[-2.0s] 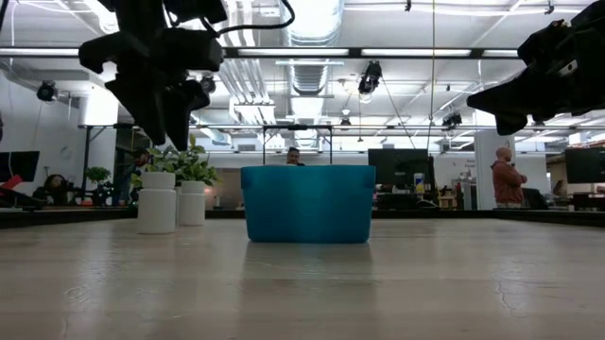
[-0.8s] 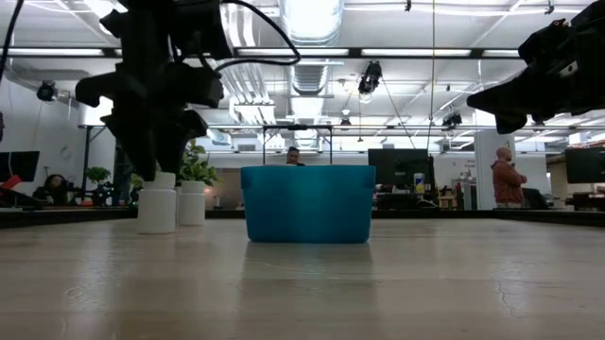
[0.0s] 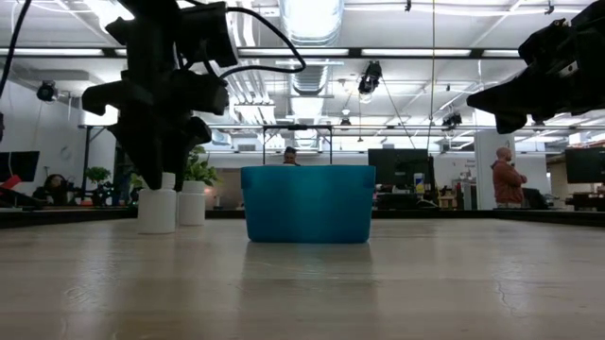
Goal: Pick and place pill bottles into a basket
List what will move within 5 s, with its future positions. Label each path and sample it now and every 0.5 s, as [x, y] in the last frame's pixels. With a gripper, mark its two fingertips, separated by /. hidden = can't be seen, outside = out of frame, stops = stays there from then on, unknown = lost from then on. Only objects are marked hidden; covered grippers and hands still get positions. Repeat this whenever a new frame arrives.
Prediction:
white pill bottle: [157, 203] [160, 196] [198, 141] [217, 112] [259, 107] [278, 125] [283, 145] [287, 166] [286, 187] hidden hidden
robot's left gripper: [181, 192]/[164, 190] [181, 187]/[169, 186] [214, 133]/[206, 129] [222, 107]/[215, 100] [273, 95]/[268, 86] [296, 115]/[292, 108] [307, 132]/[304, 126] [316, 141]/[314, 137] [300, 174]/[297, 172] [299, 184]/[296, 183] [303, 182]/[298, 180]

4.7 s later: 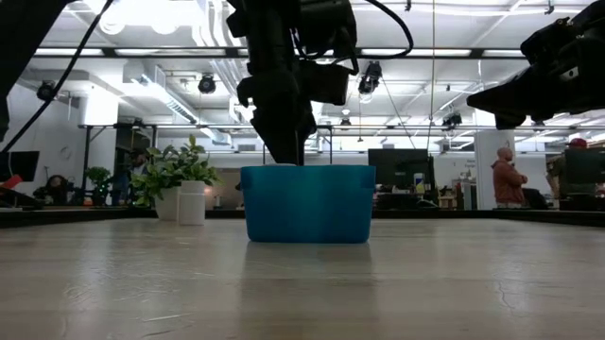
robot's left gripper: [302, 183]/[298, 181] [309, 172]/[305, 168] [322, 121]/[320, 112] [303, 99]/[298, 89] [261, 117]/[256, 109] [226, 139]/[224, 134] [216, 148]/[212, 145] [211, 152]/[205, 149] [203, 165]/[195, 163] [201, 176]/[194, 175] [196, 185]/[189, 185]

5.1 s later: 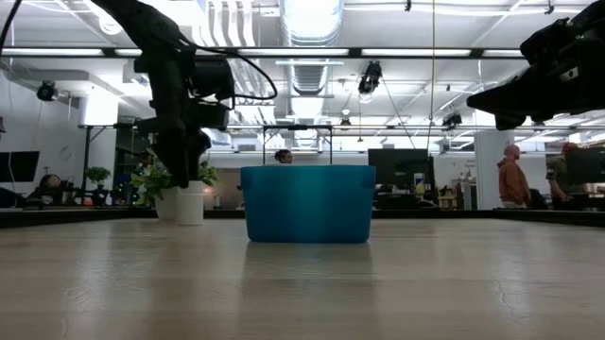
white pill bottle: [190, 203] [190, 203] [190, 203] [202, 184] [214, 165] [231, 137] [252, 112] [274, 115] hidden hidden hidden
robot's left gripper: [196, 186]/[189, 186] [203, 185]/[196, 186] [203, 194]/[196, 195] [204, 195]/[200, 195] [211, 179]/[208, 179] [242, 130]/[239, 127] [258, 99]/[255, 93] [290, 103]/[287, 96] [309, 125]/[306, 120] [315, 160]/[313, 157] [307, 187]/[304, 186]

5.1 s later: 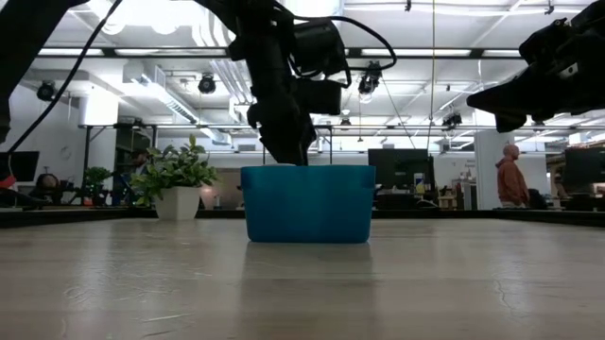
robot's left gripper: [308, 186]/[305, 186] [307, 185]/[303, 185] [313, 75]/[312, 65] outside outside [153, 3]/outside [151, 38]/[146, 15] [163, 101]/[161, 85] [166, 120]/[166, 107] [167, 129]/[167, 117] [168, 135]/[167, 124]

